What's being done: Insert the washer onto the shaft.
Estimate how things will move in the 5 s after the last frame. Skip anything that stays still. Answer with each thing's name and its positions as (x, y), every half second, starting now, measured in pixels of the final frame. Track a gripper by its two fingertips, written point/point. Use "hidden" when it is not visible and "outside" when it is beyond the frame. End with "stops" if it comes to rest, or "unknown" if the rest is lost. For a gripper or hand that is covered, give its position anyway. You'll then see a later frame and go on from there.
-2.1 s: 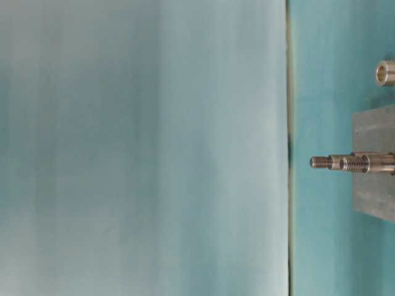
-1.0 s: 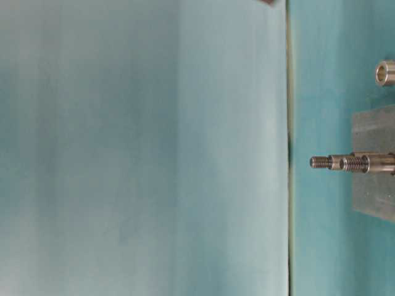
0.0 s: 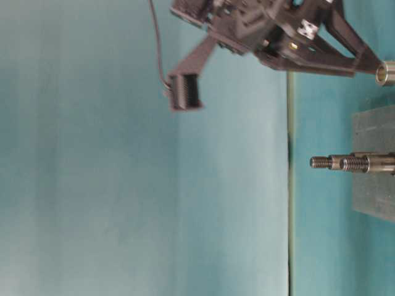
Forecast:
small metal washer: (386, 73) (386, 73) (386, 73) (387, 73) (364, 98) (327, 137) (308, 160) (314, 160) (321, 161) (336, 162) (348, 162)
black robot gripper: (380, 68)/(354, 73) (394, 79)/(372, 81) (394, 79)/(381, 79) (394, 79)/(385, 78) (372, 103)/(363, 101) (336, 141)/(327, 139) (318, 164)/(309, 161) (325, 164)/(315, 162) (332, 165)/(322, 162) (332, 156)/(319, 155) (343, 132)/(326, 134)

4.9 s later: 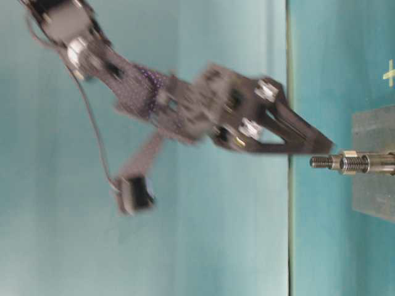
large metal washer: hidden hidden hidden hidden (380, 72) (341, 119) (326, 161) (344, 166) (361, 165) (378, 164) (385, 164)
black robot gripper: (332, 149)/(315, 149) (377, 83)/(357, 90) (394, 57)/(387, 64) (394, 58)/(394, 61) (394, 63)/(386, 65) (355, 115)/(341, 117) (341, 160)/(327, 159) (358, 168)/(344, 166) (373, 171)/(359, 168) (387, 175)/(374, 170) (394, 170)/(380, 166)

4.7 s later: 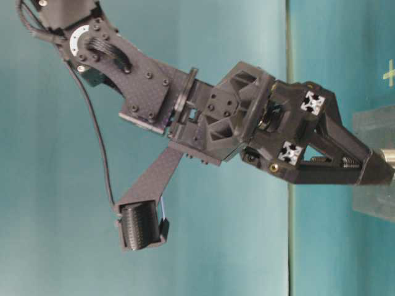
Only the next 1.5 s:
black robot gripper: (393, 176)/(379, 170) (394, 166)/(382, 163) (367, 138)/(347, 137) (318, 96)/(297, 98)

